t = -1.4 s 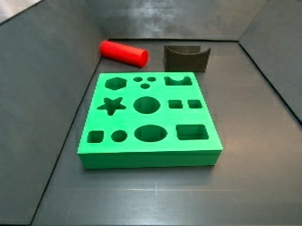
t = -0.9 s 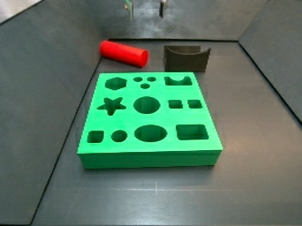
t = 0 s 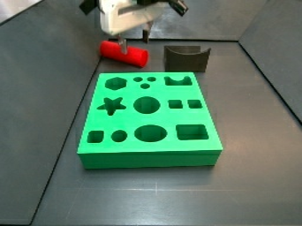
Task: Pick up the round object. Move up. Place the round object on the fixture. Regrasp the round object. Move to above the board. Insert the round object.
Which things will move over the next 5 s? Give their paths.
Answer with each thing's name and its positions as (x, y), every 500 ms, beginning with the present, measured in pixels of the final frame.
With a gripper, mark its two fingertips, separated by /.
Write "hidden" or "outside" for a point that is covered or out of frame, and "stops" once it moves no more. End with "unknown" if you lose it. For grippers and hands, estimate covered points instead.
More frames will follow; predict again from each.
red cylinder: (124, 53) (123, 54) (123, 54) (123, 53) (124, 45) (124, 37) (123, 23) (122, 5) (134, 7) (151, 13) (167, 12)
gripper: (145, 44)/(127, 53) (143, 55)/(127, 65) (138, 60)/(130, 64) (137, 58)/(130, 62) (138, 57)/(131, 62) (139, 44)/(131, 48) (139, 31)/(131, 35) (138, 11)/(129, 14) (145, 13)/(134, 16) (162, 23)/(149, 25) (176, 28)/(162, 29)

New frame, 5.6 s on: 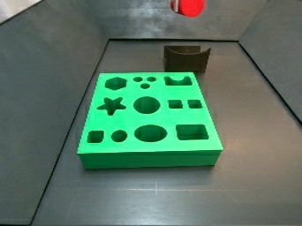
red cylinder: (187, 5) (189, 7) (188, 12) (187, 16) (187, 27) (187, 39) (186, 42) stops
gripper: (198, 12)/(182, 13) (201, 10)/(186, 11) (202, 10)/(186, 10) (202, 10)/(186, 9) (199, 35)/(184, 34) (197, 49)/(183, 49) (203, 51)/(177, 50) (210, 32)/(177, 32) (216, 8)/(180, 7) outside outside

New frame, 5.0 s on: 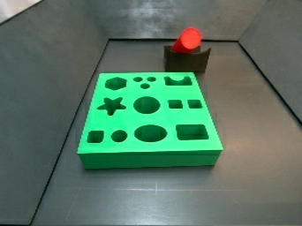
red cylinder: (186, 42) (186, 42) (186, 42) (186, 42) (186, 42) (186, 42) (186, 42) (186, 42) (189, 34) (191, 9) hidden
gripper: outside outside outside outside outside outside (210, 21)/(178, 20) (206, 44)/(176, 44) (199, 34)/(185, 34) (201, 9)/(186, 9) outside

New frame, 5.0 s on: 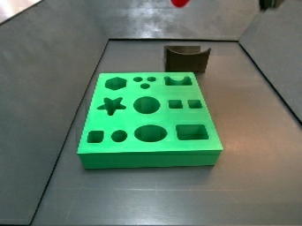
red cylinder: hidden hidden hidden hidden hidden hidden hidden (160, 29) (157, 50) (151, 64) (149, 70)
gripper: outside outside outside outside outside outside outside outside (174, 36)/(149, 34) (164, 47)/(141, 45) (163, 53)/(140, 51)

